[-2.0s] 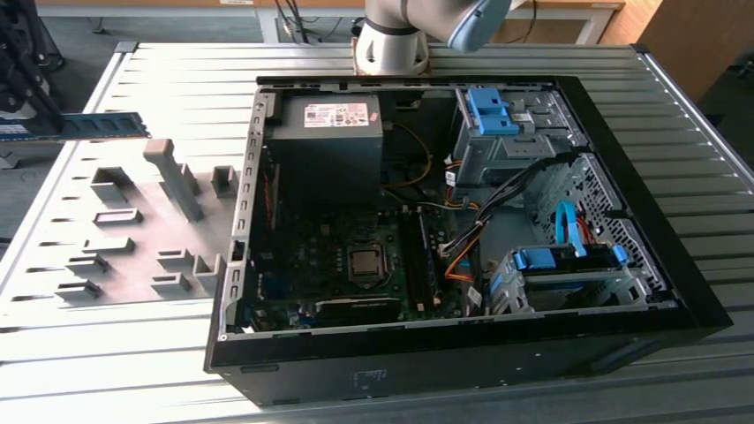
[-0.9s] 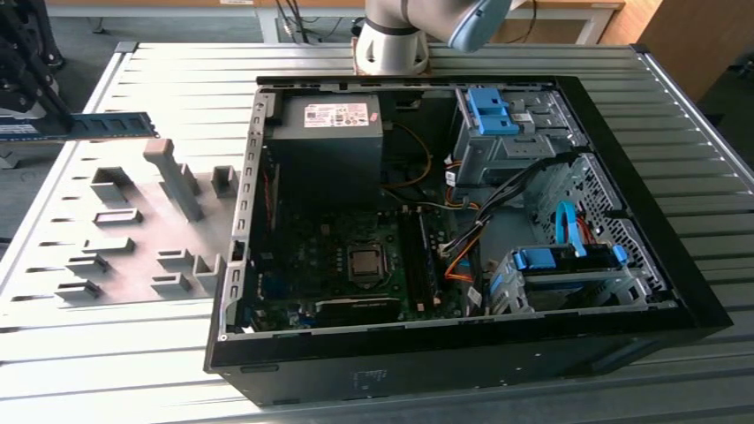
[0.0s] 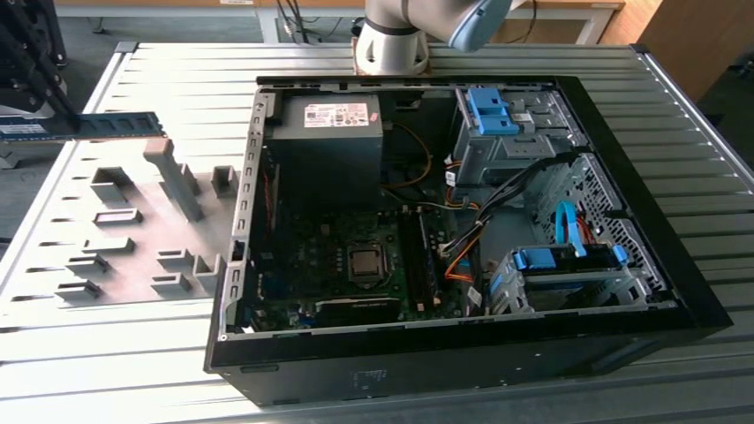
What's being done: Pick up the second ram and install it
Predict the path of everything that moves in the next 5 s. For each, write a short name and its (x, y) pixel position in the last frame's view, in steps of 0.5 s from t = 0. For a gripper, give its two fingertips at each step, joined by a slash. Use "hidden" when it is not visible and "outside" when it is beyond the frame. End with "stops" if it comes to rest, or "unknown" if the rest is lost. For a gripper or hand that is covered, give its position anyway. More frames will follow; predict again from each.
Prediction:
blue-green RAM stick: (72, 126) (76, 126) (79, 126) (83, 126) (88, 126) (96, 125) (101, 125) (105, 125) (108, 125) (112, 125) (116, 125)
gripper: (77, 141)/(75, 144) (80, 140)/(78, 144) (82, 140)/(81, 144) (85, 140)/(84, 144) (90, 140)/(89, 144) (98, 140)/(96, 144) (104, 140)/(102, 143) (107, 140)/(106, 143) (109, 140)/(108, 143) (112, 139)/(111, 143) (117, 139)/(115, 143)

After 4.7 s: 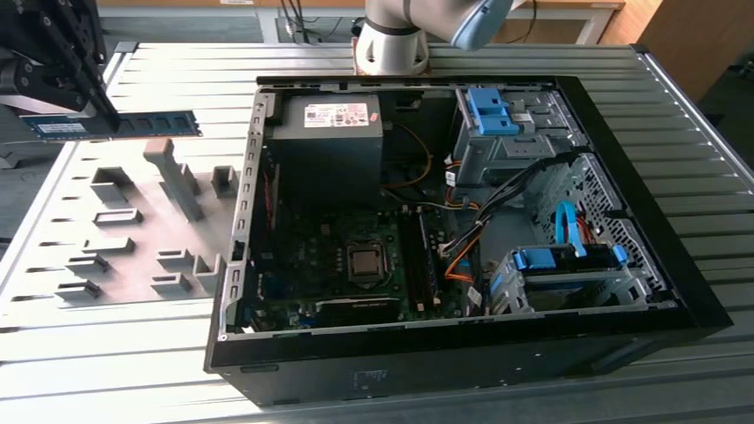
blue-green RAM stick: (113, 125) (117, 125) (122, 125) (127, 125) (131, 125) (135, 125) (139, 124) (142, 124) (146, 124) (150, 124) (153, 124)
gripper: (114, 139)/(113, 143) (118, 139)/(117, 143) (123, 139)/(121, 143) (127, 139)/(126, 143) (131, 139)/(130, 142) (135, 139)/(134, 142) (139, 139)/(137, 142) (142, 139)/(141, 142) (145, 139)/(144, 142) (149, 138)/(147, 142) (152, 138)/(151, 142)

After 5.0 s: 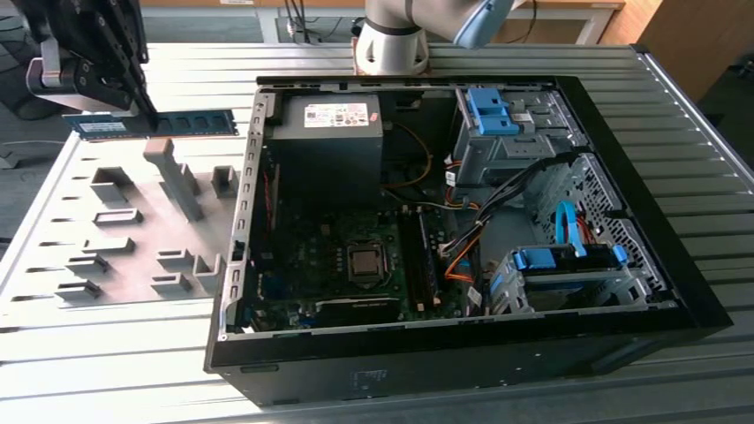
blue-green RAM stick: (153, 124) (157, 124) (160, 124) (163, 124) (167, 124) (172, 124) (174, 124) (177, 124) (179, 124) stops
gripper: (152, 138)/(151, 142) (155, 138)/(154, 142) (159, 138)/(158, 142) (162, 138)/(161, 142) (167, 138)/(166, 141) (170, 138)/(169, 141) (173, 138)/(172, 141) (176, 138)/(175, 141) stops

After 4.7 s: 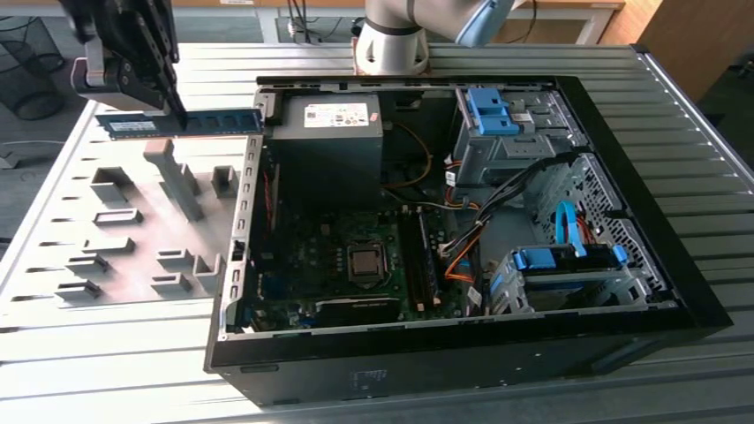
blue-green RAM stick: (183, 124) (186, 124) (189, 124) (192, 124) (195, 124) (197, 124) (200, 124) (202, 124) (204, 124) stops
gripper: (179, 137)/(179, 141) (183, 137)/(182, 141) (186, 137)/(185, 141) (189, 137)/(188, 141) (192, 137)/(191, 141) (195, 137)/(194, 140) (197, 137)/(196, 140) (199, 137)/(198, 140) stops

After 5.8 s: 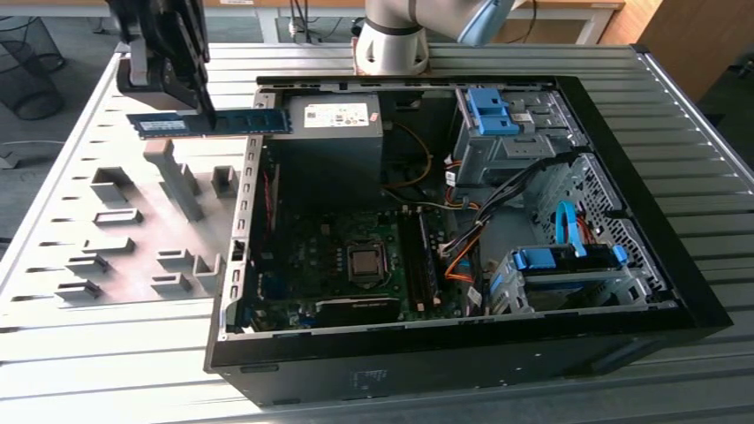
blue-green RAM stick: (211, 124) (215, 123) (219, 123) (223, 122) (226, 122) (229, 122) (232, 122) (235, 122) (238, 122) stops
gripper: (208, 137)/(207, 140) (211, 137)/(211, 140) (216, 136)/(215, 140) (219, 136)/(218, 140) (222, 136)/(222, 140) (225, 136)/(225, 139) (229, 136)/(228, 139) (232, 136)/(231, 139) (234, 136)/(234, 139) stops

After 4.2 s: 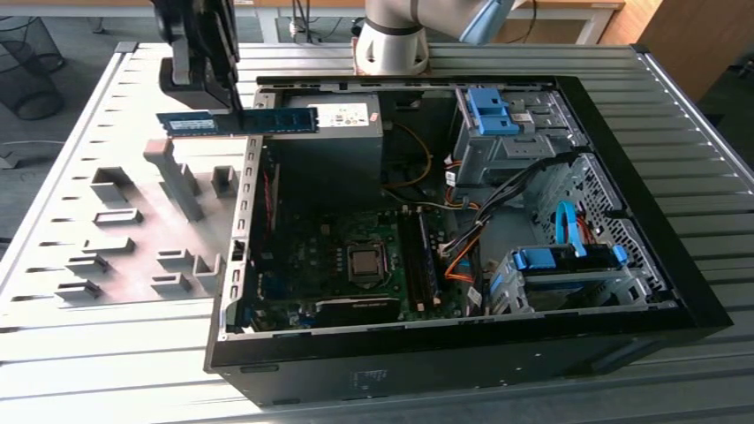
blue-green RAM stick: (239, 122) (242, 122) (244, 122) (246, 122) (249, 122) (252, 122) (256, 122) (262, 121) (274, 121) (286, 121) (299, 121)
gripper: (235, 136)/(234, 139) (237, 136)/(236, 139) (239, 136)/(238, 139) (241, 136)/(241, 139) (244, 135)/(243, 139) (246, 135)/(246, 139) (249, 135)/(249, 139) (256, 135)/(256, 139) (269, 135)/(269, 138) (282, 134)/(281, 138) (295, 134)/(295, 137)

